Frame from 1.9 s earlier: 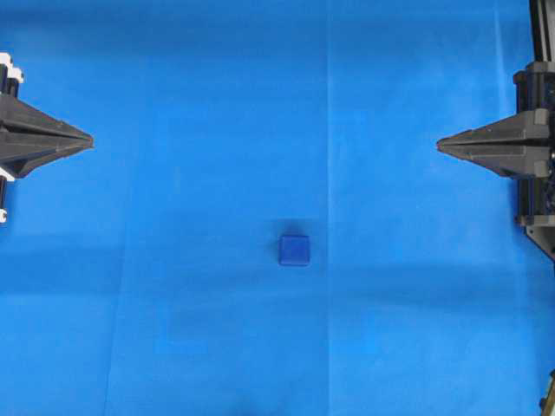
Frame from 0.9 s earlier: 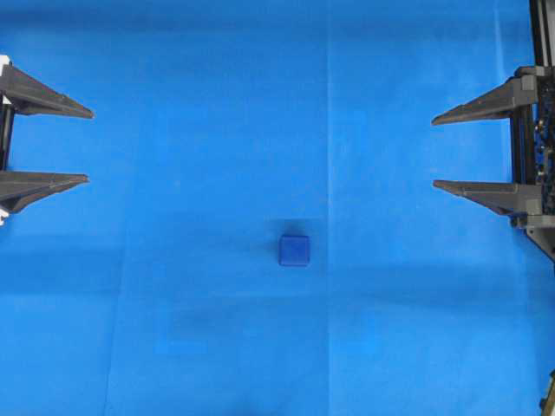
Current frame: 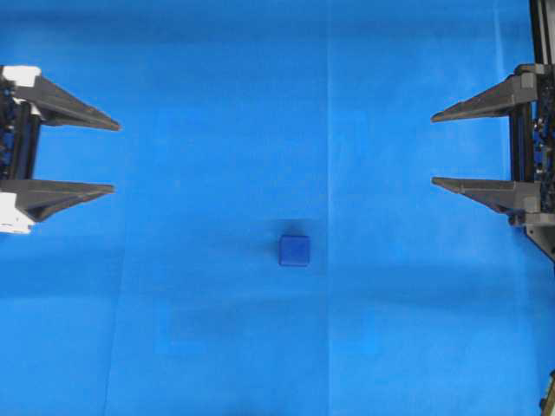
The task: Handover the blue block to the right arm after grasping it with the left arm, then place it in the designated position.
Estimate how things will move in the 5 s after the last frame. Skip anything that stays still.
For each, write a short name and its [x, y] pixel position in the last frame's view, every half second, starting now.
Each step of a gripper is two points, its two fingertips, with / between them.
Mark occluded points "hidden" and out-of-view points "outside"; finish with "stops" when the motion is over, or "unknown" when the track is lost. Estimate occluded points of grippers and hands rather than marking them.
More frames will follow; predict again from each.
robot's left gripper: [119, 117]/[107, 195] [212, 142]/[202, 219] [314, 166]/[307, 243] [349, 172]/[344, 250] [341, 181]/[337, 255] [323, 200]/[321, 269] [316, 200]/[314, 268] [316, 200]/[314, 268] [316, 200]/[314, 269] [316, 203]/[314, 271] [316, 222]/[313, 286]

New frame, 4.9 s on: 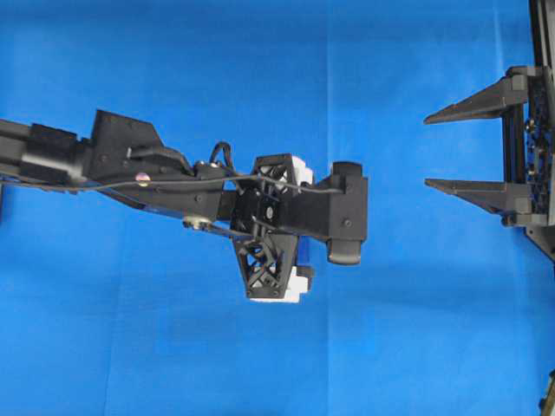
blue block: [294, 250] [294, 250] [294, 250] [292, 245] [292, 244] [293, 235] [294, 225] [293, 221] [293, 220] [291, 216] [289, 211]
robot's left gripper: [320, 220]/[318, 287] [310, 224]/[308, 283] [304, 229]/[304, 285] [299, 241]/[299, 271] [300, 241]/[299, 271] [301, 231]/[301, 264] [302, 221]/[301, 257] [303, 214]/[302, 252] [305, 214]/[304, 252] [305, 214]/[304, 252] [304, 208]/[302, 246]

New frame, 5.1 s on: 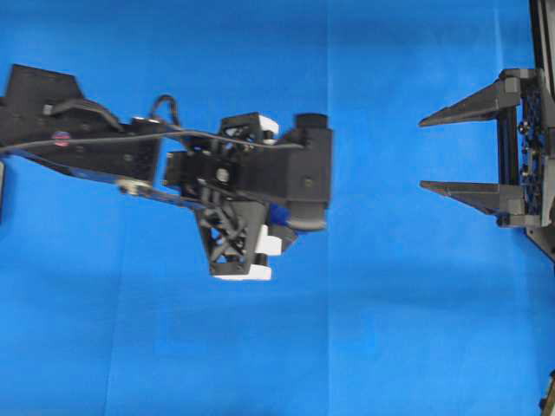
blue block: [289, 210] [257, 200] [222, 188] stops
robot's left gripper: [302, 205]/[300, 244] [275, 190]/[271, 230] [239, 174]/[234, 215] [240, 171]/[235, 212] stops
robot's right gripper: [428, 192]/[422, 115] [428, 192]/[423, 114] [429, 192]/[423, 114] [428, 192]/[423, 114] [430, 201]/[428, 118] [429, 218]/[434, 161] [426, 220]/[433, 177] [426, 220]/[432, 179] [426, 221]/[433, 179] [413, 220]/[417, 178] [338, 221]/[328, 181]

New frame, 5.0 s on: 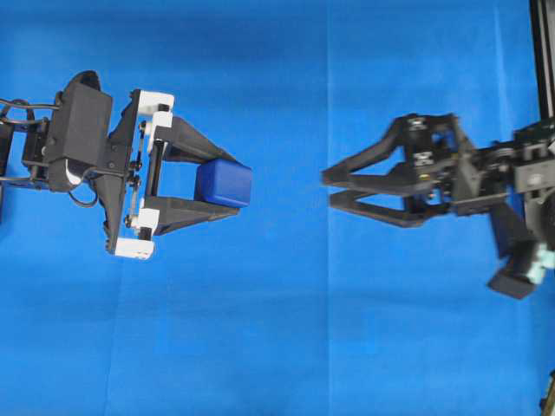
blue block: [223, 184] [223, 184] [223, 182] [223, 179] [223, 179] [224, 175] [265, 169] [315, 163] [333, 167] [338, 169] [340, 168]
robot's left gripper: [240, 169]/[236, 210] [240, 170]/[236, 210] [239, 169]/[235, 209] [239, 167]/[235, 208] [239, 167]/[235, 207] [242, 148]/[233, 226] [237, 143]/[228, 222] stops
robot's right gripper: [340, 221]/[329, 181] [264, 223]/[241, 187] [224, 216]/[192, 181] [221, 201]/[203, 182] [222, 201]/[203, 181] [222, 198]/[203, 178] [267, 195]/[252, 174] [324, 185]/[315, 163] [325, 195]/[316, 154] [328, 193]/[325, 148] [329, 192]/[326, 148]

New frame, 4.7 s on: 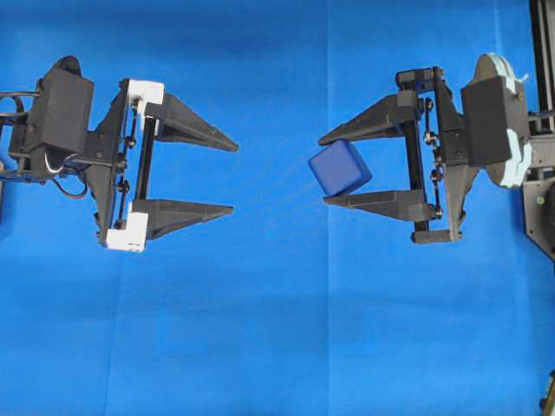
blue block: [340, 168] [340, 168] [340, 168] [344, 169] [362, 178] [363, 179] [355, 188] [321, 224] [300, 240] [290, 244] [292, 239]
robot's right gripper: [329, 192]/[326, 148] [329, 193]/[326, 149] [329, 192]/[326, 148] [332, 194]/[330, 151] [348, 202]/[349, 162] [349, 201]/[350, 161] [340, 213]/[340, 174] [309, 249]/[306, 214] [286, 267]/[286, 236] [277, 264]/[277, 235] [278, 264]/[278, 234]

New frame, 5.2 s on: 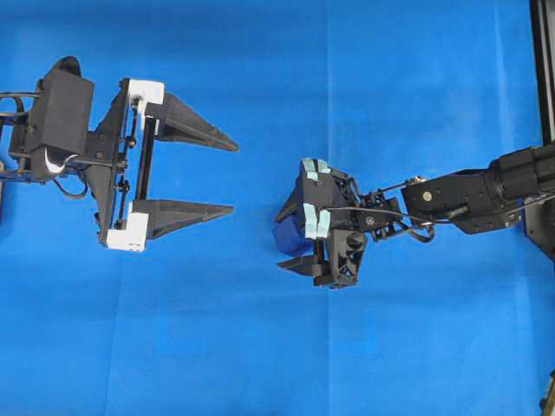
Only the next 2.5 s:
blue block: [293, 237] [313, 243] stops
robot's right gripper: [274, 276]/[276, 223] [276, 272]/[276, 217] [299, 250]/[299, 186] [346, 218]/[346, 146] [352, 220]/[345, 143] [365, 225]/[354, 150]

